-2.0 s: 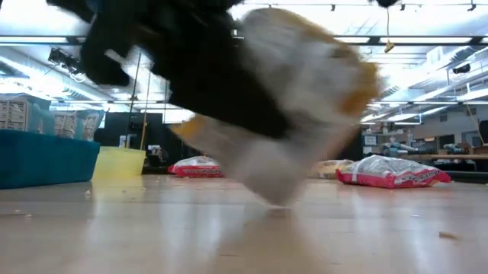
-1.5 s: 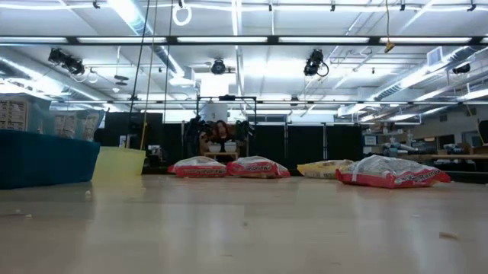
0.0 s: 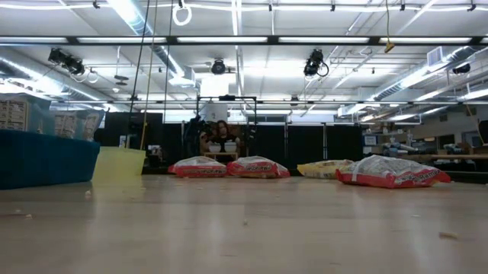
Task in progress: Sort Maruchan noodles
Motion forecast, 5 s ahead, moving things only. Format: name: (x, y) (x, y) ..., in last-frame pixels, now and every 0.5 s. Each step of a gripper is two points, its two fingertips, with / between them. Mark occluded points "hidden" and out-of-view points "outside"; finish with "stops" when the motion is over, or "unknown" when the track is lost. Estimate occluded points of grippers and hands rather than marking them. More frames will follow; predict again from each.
yellow ramen packet: (329, 169) (329, 169) (329, 169) (329, 169) (329, 169) (329, 169) (329, 169) (329, 169) (331, 170) (326, 168) (308, 107)
robot's left gripper: outside outside outside outside outside outside outside outside outside outside (78, 32)/(43, 9)
robot's right gripper: outside outside outside outside outside outside outside/(353, 10) (327, 104)/(330, 101) (327, 170)/(334, 159) (329, 168)/(330, 168) (297, 96)/(297, 96)

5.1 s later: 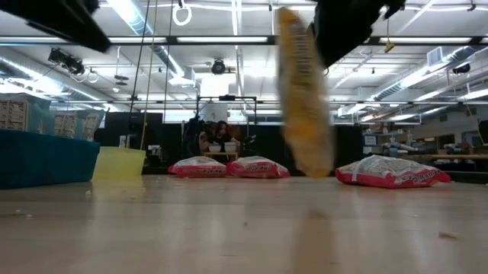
yellow ramen packet: (305, 95) (307, 111) (308, 126) (305, 129) (300, 129) hidden hidden hidden hidden hidden hidden
robot's left gripper: (106, 48)/(79, 32) (232, 145)/(234, 135) (286, 139)/(326, 130) (289, 144)/(326, 132) (301, 135)/(317, 134) (90, 37)/(60, 5) outside outside outside outside outside
robot's right gripper: (299, 84)/(299, 84) (321, 91)/(320, 92) (304, 93)/(304, 93) (305, 94)/(306, 95) (323, 32)/(323, 42) outside (365, 28)/(360, 36) (350, 36)/(347, 43) (345, 39)/(342, 46) stops

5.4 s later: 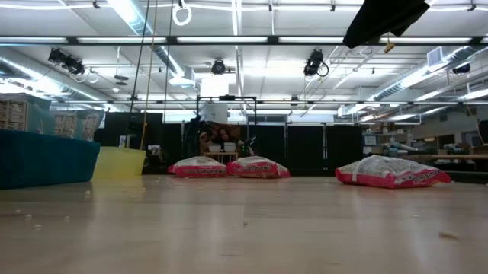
red ramen packet: (391, 173) (388, 173) (385, 173) (382, 173) (325, 172) (307, 172) (313, 172) (297, 170) (265, 114) (198, 78) (141, 106)
robot's left gripper: outside outside outside (144, 33)/(135, 8) (224, 78)/(227, 67) (287, 118)/(301, 132) (308, 165)/(318, 186) (302, 179)/(302, 180) (277, 93)/(277, 93) (188, 67)/(188, 67) (127, 92)/(128, 92)
robot's right gripper: (353, 39)/(350, 47) (346, 49)/(343, 54) (416, 123)/(411, 118) (421, 179)/(416, 174) (341, 148)/(339, 148) outside/(396, 7) outside outside outside outside outside

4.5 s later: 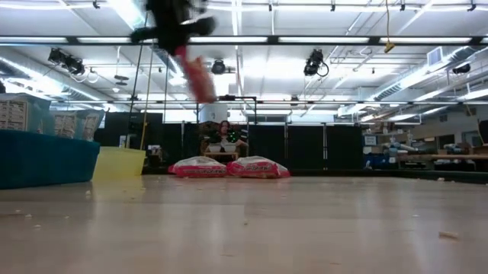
red ramen packet: (198, 78) (141, 106) (120, 124) (123, 127) (123, 135) (123, 144) (124, 146) (125, 148) stops
robot's left gripper: (188, 67)/(188, 67) (127, 92)/(128, 92) (115, 106)/(116, 105) (116, 110)/(116, 109) (118, 122)/(118, 121) (117, 129)/(117, 129) (108, 133)/(109, 132) (114, 135)/(120, 130) (131, 123)/(139, 118) (141, 111)/(151, 106) (112, 136)/(113, 136)
robot's right gripper: outside outside outside outside/(484, 33) (463, 52)/(444, 64) (480, 56)/(459, 69) (459, 64)/(442, 75) (455, 65)/(438, 76) (472, 46)/(454, 60) (477, 12)/(455, 33) (445, 15)/(429, 35)

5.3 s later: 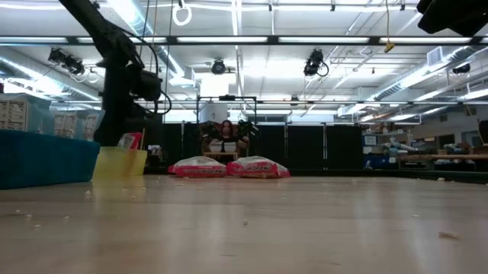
red ramen packet: (199, 167) (199, 167) (199, 167) (199, 167) (199, 167) (198, 167) (191, 167) (216, 118) (249, 54) (269, 60) (265, 165)
robot's left gripper: (109, 153)/(109, 153) (128, 157)/(129, 157) (124, 149)/(130, 149) (165, 115)/(175, 112) (197, 143)/(207, 150) (192, 163)/(203, 174) (187, 166)/(188, 167) (205, 116)/(205, 116) (235, 28)/(235, 27) (237, 12)/(237, 11) (213, 149)/(211, 149)
robot's right gripper: (445, 12)/(429, 32) (462, 0)/(443, 24) (462, 3)/(441, 25) (394, 19)/(385, 31) (399, 42)/(387, 54) (414, 34)/(399, 49) (425, 34)/(407, 51) (422, 31)/(405, 48) outside/(374, 2) (463, 82)/(443, 88) (431, 107)/(419, 109)

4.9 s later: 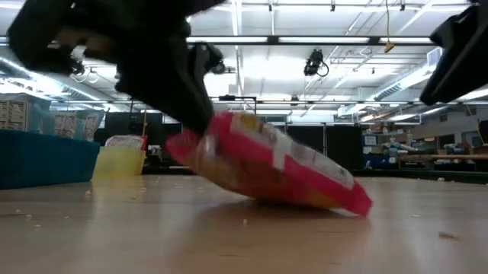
red ramen packet: (267, 164) (260, 171) (253, 178) (215, 169) (201, 167) (194, 167) (155, 142) (145, 120) (116, 118) (109, 129) (108, 143)
robot's left gripper: (221, 132)/(220, 132) (205, 112)/(180, 102) (280, 126)/(270, 116) (272, 178)/(252, 169) (244, 198)/(224, 194) (205, 134)/(205, 134) (163, 103)/(163, 103) (151, 87)/(151, 87) (118, 86)/(118, 86) (116, 120)/(116, 120) (114, 123)/(113, 125)
robot's right gripper: (440, 102)/(426, 105) (419, 119)/(409, 120) (444, 113)/(432, 112) (420, 94)/(410, 96) (415, 90)/(406, 93) (413, 89)/(404, 92) (412, 88)/(403, 92) (407, 86)/(399, 90) (417, 81)/(407, 86) stops

